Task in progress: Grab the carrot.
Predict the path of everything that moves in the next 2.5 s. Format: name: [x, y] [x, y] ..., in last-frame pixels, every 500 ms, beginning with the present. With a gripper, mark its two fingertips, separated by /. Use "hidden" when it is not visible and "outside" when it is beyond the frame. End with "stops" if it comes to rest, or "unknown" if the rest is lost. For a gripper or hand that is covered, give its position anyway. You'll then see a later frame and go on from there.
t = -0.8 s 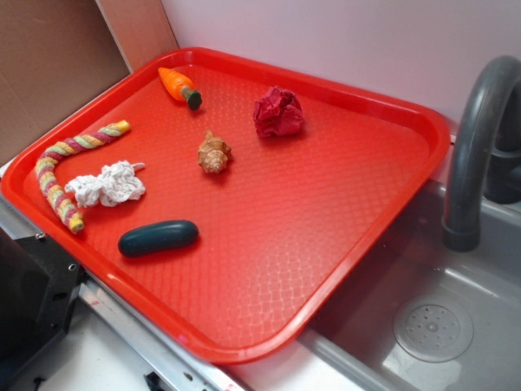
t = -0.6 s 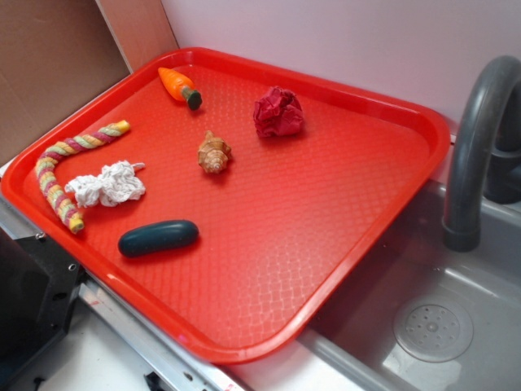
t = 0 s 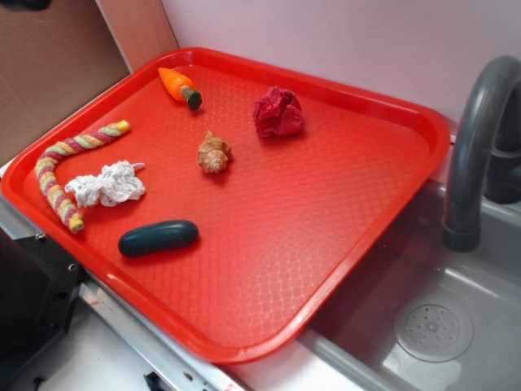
orange toy carrot: [179, 86] [179, 86] [179, 86] [178, 86] [163, 85] [146, 83]
robot's right gripper: outside outside [118, 46]/[172, 38] [155, 88]/[203, 83] [164, 92]/[205, 87] [148, 87]/[181, 95]

